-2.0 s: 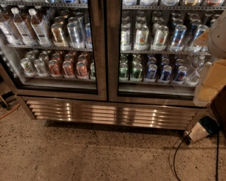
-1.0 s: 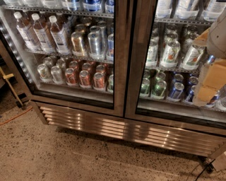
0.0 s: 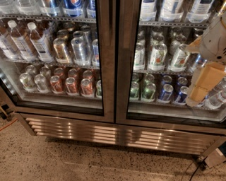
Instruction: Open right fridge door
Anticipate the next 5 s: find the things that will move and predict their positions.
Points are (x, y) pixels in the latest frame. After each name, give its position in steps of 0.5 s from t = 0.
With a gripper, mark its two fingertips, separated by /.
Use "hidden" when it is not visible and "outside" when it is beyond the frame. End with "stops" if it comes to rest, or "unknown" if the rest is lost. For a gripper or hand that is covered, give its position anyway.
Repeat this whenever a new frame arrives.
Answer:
robot gripper with yellow fingers: (186, 49)/(190, 104) (172, 66)/(176, 109) (159, 75)/(166, 111) (171, 80)/(174, 118) (182, 90)/(185, 136) (175, 93)/(191, 134) (168, 95)/(197, 132) (166, 98)/(192, 131) (168, 97)/(178, 130) (164, 94)/(175, 126) (160, 91)/(173, 122)

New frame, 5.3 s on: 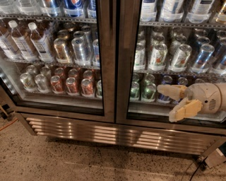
steel-framed glass fridge door: (172, 64) (172, 64) (172, 64) (172, 64) (172, 64) (172, 64) (172, 64) (172, 64) (172, 64) (172, 64) (176, 66)
robot gripper with yellow fingers: (157, 88)/(172, 120) (156, 90)/(170, 118) (154, 91)/(168, 116) (151, 78)/(161, 104) (152, 68)/(161, 98) (150, 65)/(158, 106) (148, 62)/(155, 114) (149, 55)/(154, 106) (149, 36)/(150, 80) (151, 26)/(148, 67) (151, 26)/(146, 66)

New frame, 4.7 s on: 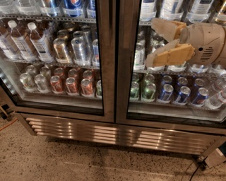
steel-framed glass fridge door: (172, 64) (178, 68) (164, 62) (182, 73) (189, 76) (189, 76) (189, 76) (182, 73) (170, 66) (150, 59) (150, 60)
robot gripper with yellow fingers: (152, 23)/(147, 63) (151, 27)/(145, 67) (150, 28)/(144, 68) (157, 28)/(145, 66) (158, 28)/(144, 62) (158, 28)/(141, 55) (158, 28)/(140, 44) (151, 32)/(140, 42) (138, 41)/(137, 45) (137, 39)/(136, 43) (135, 31)/(133, 35)

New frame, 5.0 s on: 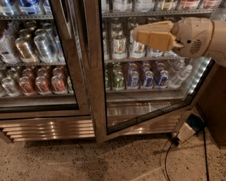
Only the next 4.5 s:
steel-framed glass fridge door: (150, 60) (150, 60) (151, 60) (151, 60) (152, 61) (117, 58) (104, 58) (97, 59) (59, 63) (66, 58)
robot gripper with yellow fingers: (135, 31)/(133, 35) (136, 45)/(134, 48) (137, 59)/(135, 62) (137, 71)/(136, 74) (136, 78)/(134, 82) stops

